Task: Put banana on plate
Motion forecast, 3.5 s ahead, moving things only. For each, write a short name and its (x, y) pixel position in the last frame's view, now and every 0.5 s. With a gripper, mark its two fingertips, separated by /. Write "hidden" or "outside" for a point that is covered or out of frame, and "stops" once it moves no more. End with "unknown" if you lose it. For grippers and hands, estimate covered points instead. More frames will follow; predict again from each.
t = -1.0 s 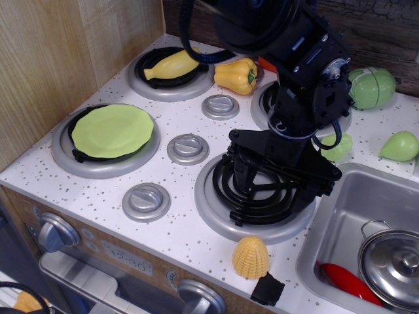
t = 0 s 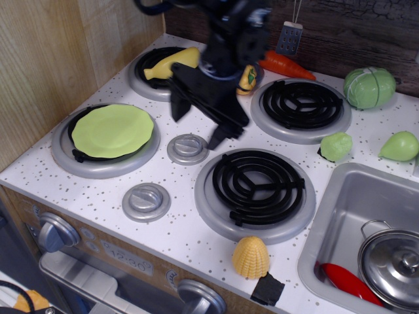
yellow toy banana: (175, 65) hidden (175, 65) (173, 60) (168, 67) (142, 73) (125, 105) (124, 134)
black robot gripper: (176, 121)/(211, 149) (150, 80)/(174, 107) (151, 63)/(166, 84) (158, 57)/(171, 76) (158, 65)/(170, 87) (132, 76)/(150, 94) (113, 111)/(138, 126) (107, 114)/(142, 135)

